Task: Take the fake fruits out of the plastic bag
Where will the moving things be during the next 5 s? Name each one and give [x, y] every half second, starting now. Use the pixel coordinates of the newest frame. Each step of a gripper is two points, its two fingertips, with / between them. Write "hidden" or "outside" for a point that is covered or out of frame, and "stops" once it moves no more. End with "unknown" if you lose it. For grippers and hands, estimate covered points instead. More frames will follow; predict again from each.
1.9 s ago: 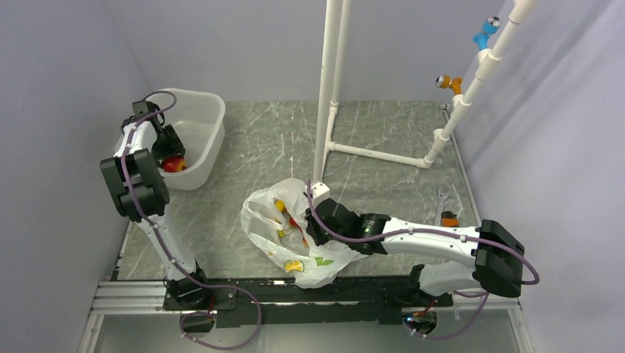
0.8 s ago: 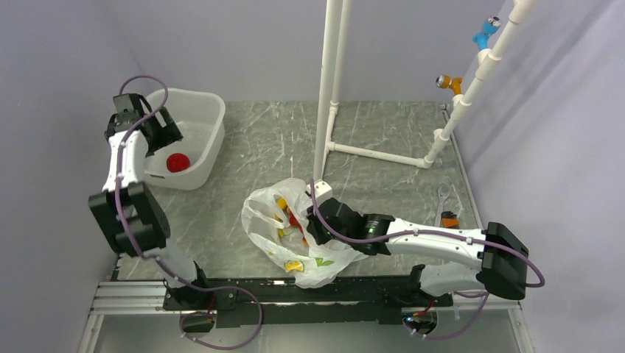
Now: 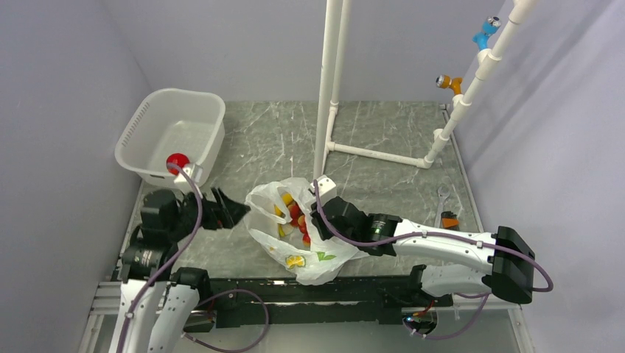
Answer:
bunch of small red fruits: [301, 222] [301, 222] [302, 224] [304, 226] [305, 228] [306, 229] [311, 233] [308, 232] [303, 234] [294, 217] [233, 161]
yellow banana: [281, 216] [281, 216] [282, 218] [283, 220] [283, 220] [283, 220] hidden hidden [285, 224] stops
white plastic bag: [301, 232] [302, 232] [303, 233] [306, 233] [309, 232] [312, 232] [315, 232] [320, 232] [316, 231] [311, 231] [309, 231]
robot's left gripper: [228, 206]/[249, 206] [251, 222]/[262, 222] [285, 230]/[298, 233] [291, 220]/[305, 221] [297, 218]/[313, 219] [303, 218]/[313, 219] [302, 219]/[312, 221] [292, 217]/[303, 220] [287, 222]/[297, 226] [282, 198]/[289, 204] [220, 146]/[235, 148]
robot's right gripper: [313, 220]/[313, 220] [316, 222]/[316, 222] [317, 222]/[317, 222] [322, 225]/[322, 225] [324, 225]/[324, 225] [326, 227]/[326, 227] [332, 220]/[332, 220] [338, 212]/[338, 212] [337, 217]/[337, 217] [331, 218]/[331, 218] [331, 219]/[331, 219]

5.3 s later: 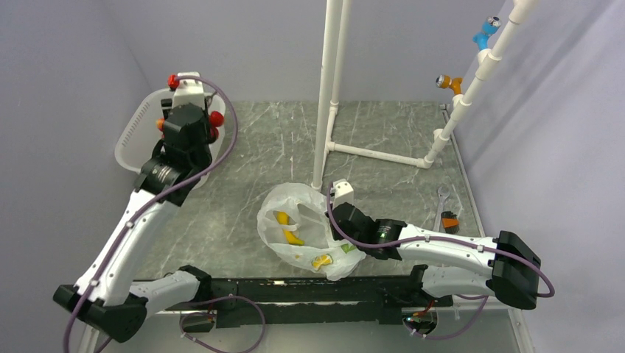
red apple: hidden [178, 163] [174, 165] [167, 169] stops
bunch of small red fruits: [193, 124] [179, 118] [188, 141] [191, 148] stops
yellow banana: [286, 228] [286, 228] [284, 227] [282, 227] [282, 227] [282, 227] [280, 226] [275, 226] [273, 226] [272, 229] [271, 232]
white plastic bag: [309, 231] [308, 231] [305, 228] [304, 228] [304, 228] [303, 229] [300, 231] [297, 234] [294, 237] [292, 239] [290, 241]
robot's left gripper: [177, 114]/[192, 113] [154, 118]/[167, 115] [177, 140]/[188, 137] [186, 147]/[196, 144] [182, 148]/[202, 142] [172, 138]/[198, 130] [210, 128]/[240, 129] [233, 165]/[261, 169] [278, 235]/[292, 238] [279, 239]/[289, 240] [266, 249]/[275, 249]
robot's right gripper: [331, 220]/[331, 220] [329, 217]/[329, 217] [321, 215]/[321, 215] [321, 215]/[321, 215] [322, 216]/[322, 216] [320, 218]/[320, 218] [315, 220]/[315, 220] [308, 222]/[308, 222] [302, 229]/[302, 229] [300, 234]/[300, 234] [300, 237]/[300, 237]

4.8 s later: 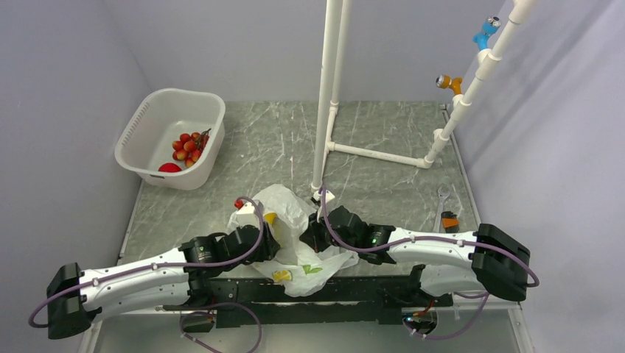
yellow banana: [270, 232] [271, 232] hidden hidden hidden [281, 229] [284, 242] [279, 248] [258, 232] [210, 175] [171, 136]
white plastic bag: [290, 241] [290, 242] [292, 243] [294, 244] [295, 242] [296, 239] [296, 235] [294, 230] stops
robot's left gripper: [270, 245]/[279, 245] [263, 245]/[275, 245] [267, 225]/[278, 226] [266, 218]/[277, 219] [266, 220]/[276, 222] [279, 218]/[289, 220] [282, 241]/[289, 242] [277, 253]/[283, 256] [245, 217]/[253, 220] [198, 178]/[209, 176] [156, 138]/[166, 133]
robot's right gripper: [300, 237]/[300, 237] [297, 241]/[297, 241] [297, 241]/[297, 241] [297, 241]/[297, 241] [300, 241]/[300, 241] [303, 238]/[303, 238] [303, 230]/[303, 230] [308, 220]/[308, 220] [308, 222]/[308, 222] [311, 224]/[311, 224] [312, 226]/[312, 226]

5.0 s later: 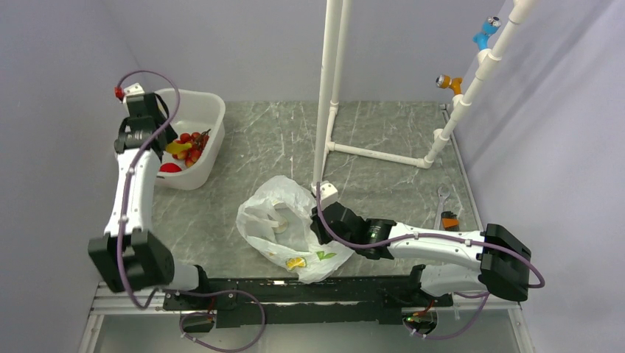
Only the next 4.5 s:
yellow banana: [170, 135] [172, 143] [176, 149] [176, 156] stops
white plastic bag: [291, 230] [291, 231] [288, 231] [287, 231] [287, 231] [282, 218] stops
robot's left gripper: [157, 140]/[167, 134] [164, 149]/[172, 144] [172, 154]/[180, 149] [172, 160]/[187, 149] [165, 146]/[183, 134] [174, 132]/[195, 123] [183, 128]/[212, 125] [174, 171]/[207, 168] [188, 208]/[216, 210] [198, 212]/[224, 213]
robot's right gripper: [311, 226]/[311, 226] [310, 227]/[310, 227] [304, 227]/[304, 227] [302, 229]/[302, 229] [304, 230]/[304, 230] [300, 210]/[300, 210] [290, 203]/[293, 201] [297, 209]/[321, 192] [355, 207]/[384, 198] [363, 212]/[389, 208]

